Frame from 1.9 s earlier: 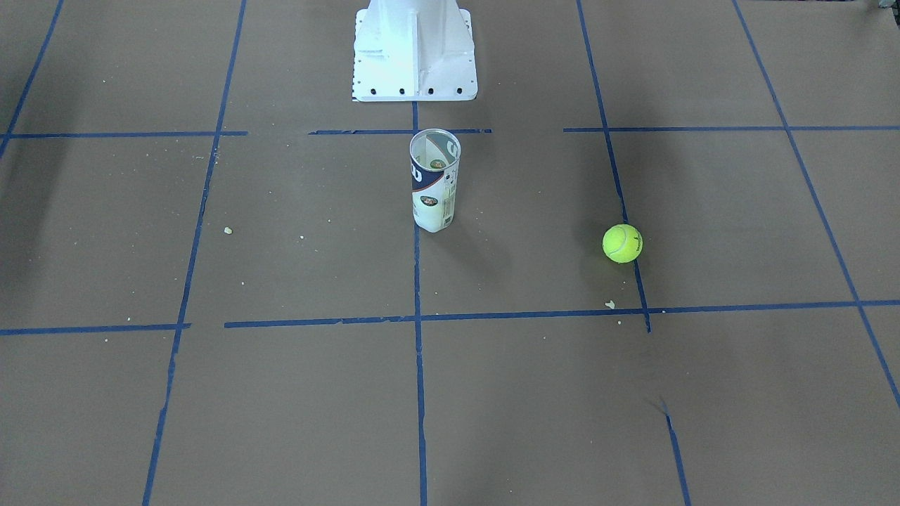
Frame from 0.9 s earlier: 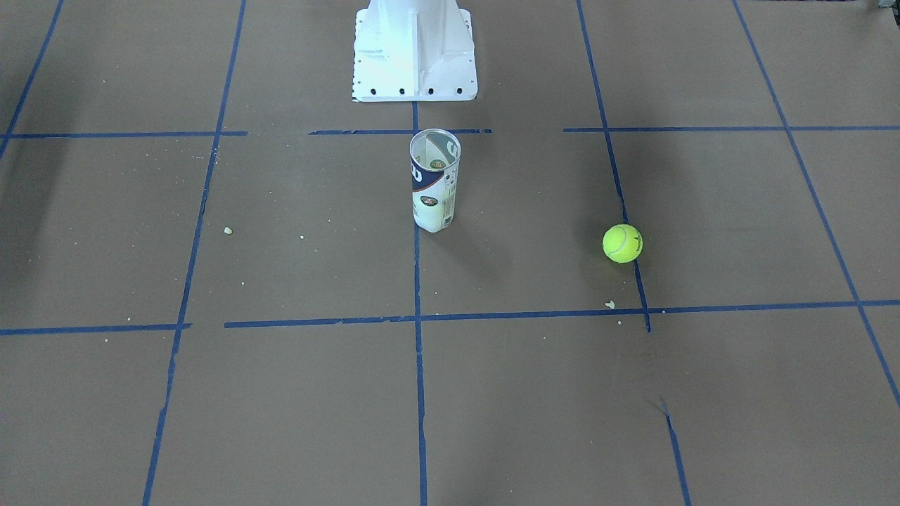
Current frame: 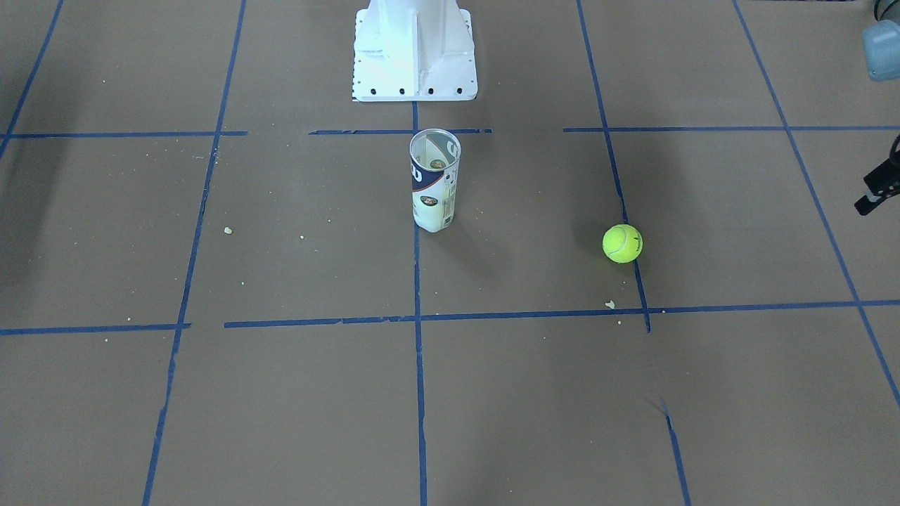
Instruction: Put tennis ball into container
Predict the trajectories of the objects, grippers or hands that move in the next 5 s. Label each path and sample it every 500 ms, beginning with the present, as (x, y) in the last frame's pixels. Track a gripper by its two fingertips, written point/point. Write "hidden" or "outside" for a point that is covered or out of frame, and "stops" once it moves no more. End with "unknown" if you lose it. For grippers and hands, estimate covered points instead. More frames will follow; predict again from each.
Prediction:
yellow-green tennis ball: (622, 243) (622, 243) (622, 243) (622, 243) (622, 243) (622, 243) (622, 243) (622, 233) (622, 210) (572, 170) (503, 124)
robot's left gripper: outside/(863, 212) (800, 200)/(751, 202) (713, 207)/(669, 212) (672, 228)/(629, 236) (648, 234)/(606, 243) (646, 239)/(604, 248) (640, 237)/(598, 245) (626, 237)/(598, 242) (623, 214)/(595, 217) (612, 173)/(580, 179) (515, 125)/(482, 132)

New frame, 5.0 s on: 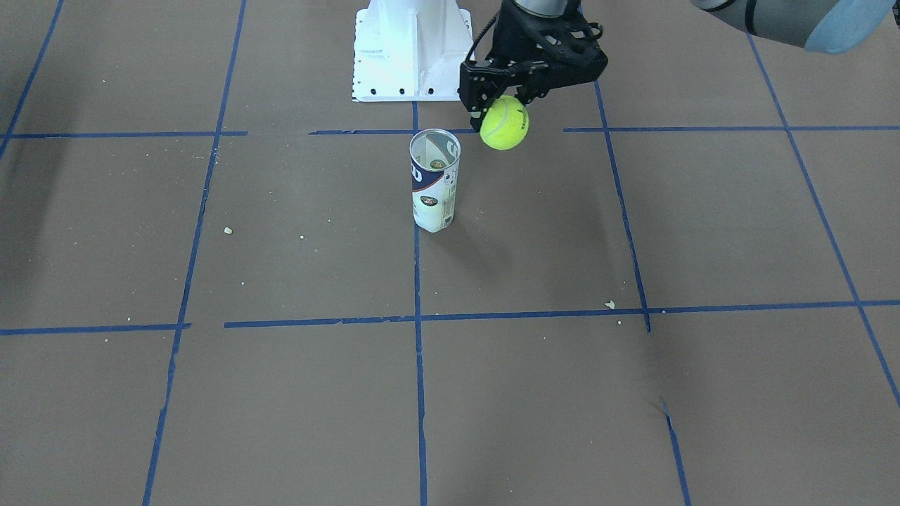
yellow-green tennis ball: (503, 124) (467, 125) (441, 128) (435, 147) (434, 154) (434, 158) stops
robot's left gripper: (515, 125)/(482, 132) (454, 113)/(421, 122) (452, 125)/(419, 135) (455, 123)/(415, 135) (463, 115)/(410, 130) (522, 132)/(467, 140) (645, 181)/(588, 183) (810, 226)/(753, 220) outside outside outside

